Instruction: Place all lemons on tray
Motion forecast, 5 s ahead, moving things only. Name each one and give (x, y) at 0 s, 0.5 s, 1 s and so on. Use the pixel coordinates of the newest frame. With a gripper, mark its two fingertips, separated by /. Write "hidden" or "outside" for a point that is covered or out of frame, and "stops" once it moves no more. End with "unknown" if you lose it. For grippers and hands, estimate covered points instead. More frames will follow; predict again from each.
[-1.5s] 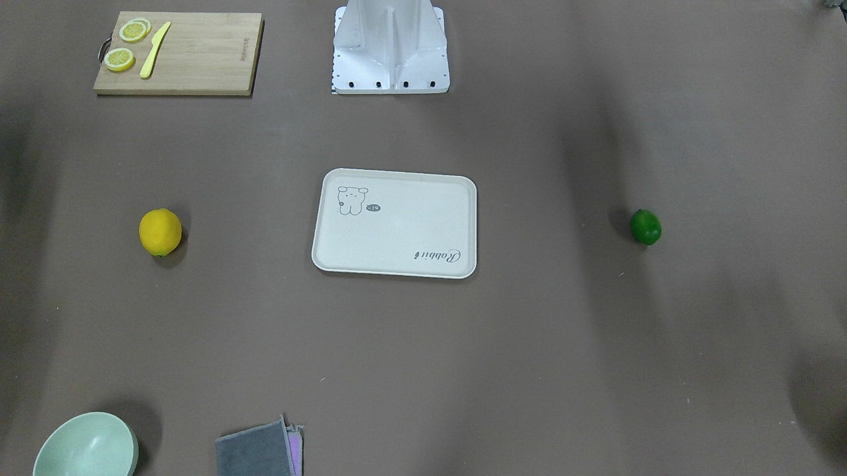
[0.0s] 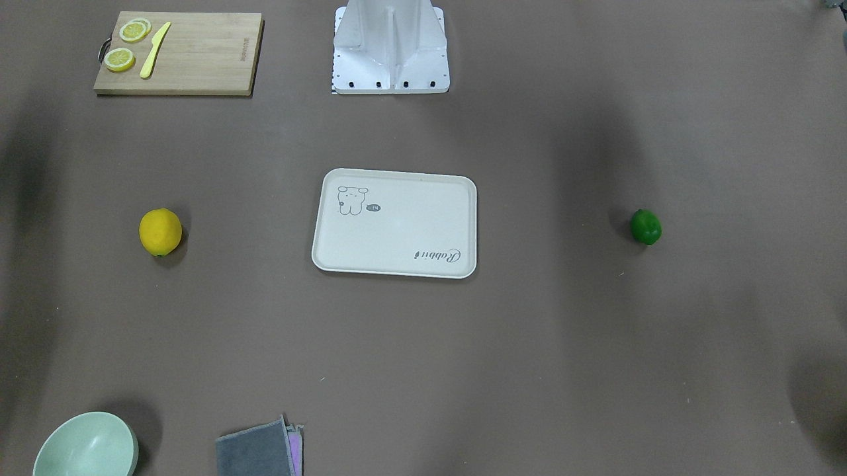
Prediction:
yellow lemon: (160, 231) (160, 231) (160, 231) (160, 231) (160, 231) (160, 231) (160, 231) (160, 231) (177, 230) (204, 228) (250, 220)
green lime: (644, 227) (644, 227) (644, 227) (644, 227) (644, 227) (644, 227) (644, 224) (643, 220) (597, 208) (525, 191) (470, 196)
robot's left gripper: outside (829, 209)/(777, 211) (718, 229)/(670, 226) (695, 236)/(650, 232) (673, 234)/(631, 231) (667, 234)/(625, 231) (663, 232)/(624, 230) (645, 224)/(622, 223) (633, 211)/(611, 209) (538, 196)/(514, 190) (469, 200)/(447, 191)
robot's right gripper: outside outside (32, 251)/outside (109, 251)/(55, 254) (169, 249)/(117, 253) (179, 244)/(129, 248) (179, 239)/(130, 243) (183, 235)/(138, 238) (184, 233)/(151, 236) (216, 225)/(183, 232) (271, 213)/(239, 226)

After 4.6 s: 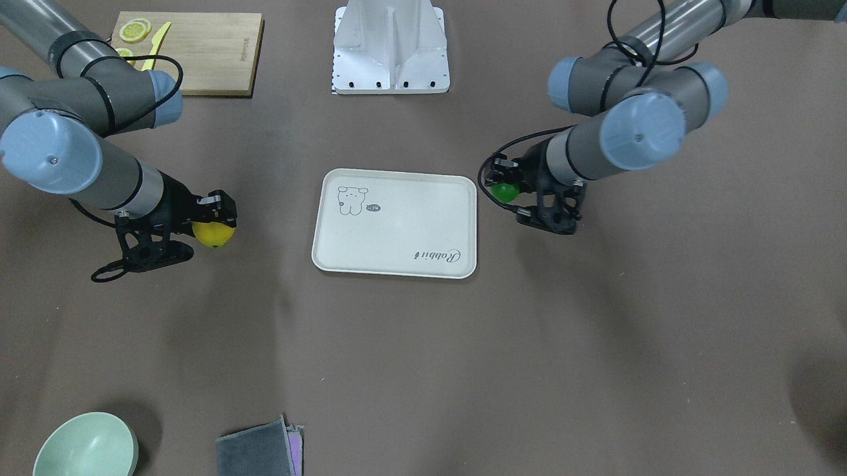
yellow lemon: (212, 227) (264, 218) (297, 217) (328, 218) (341, 220) stops
green lime: (506, 186) (457, 200) (445, 212) (436, 224) stops
robot's left gripper: (512, 190)/(489, 183) (462, 205)/(440, 195) (451, 218)/(428, 209) (453, 222)/(423, 209) (467, 226)/(425, 209) (534, 249)/(490, 235) (651, 265)/(603, 251) (808, 255)/(744, 245) outside outside outside
robot's right gripper: (232, 222)/(199, 231) (284, 209)/(252, 223) (324, 205)/(296, 222) (349, 209)/(322, 227) (355, 209)/(329, 227) (357, 209)/(322, 233) (327, 228)/(285, 255) (248, 233)/(200, 258) (140, 238)/(90, 265) (46, 239)/outside outside

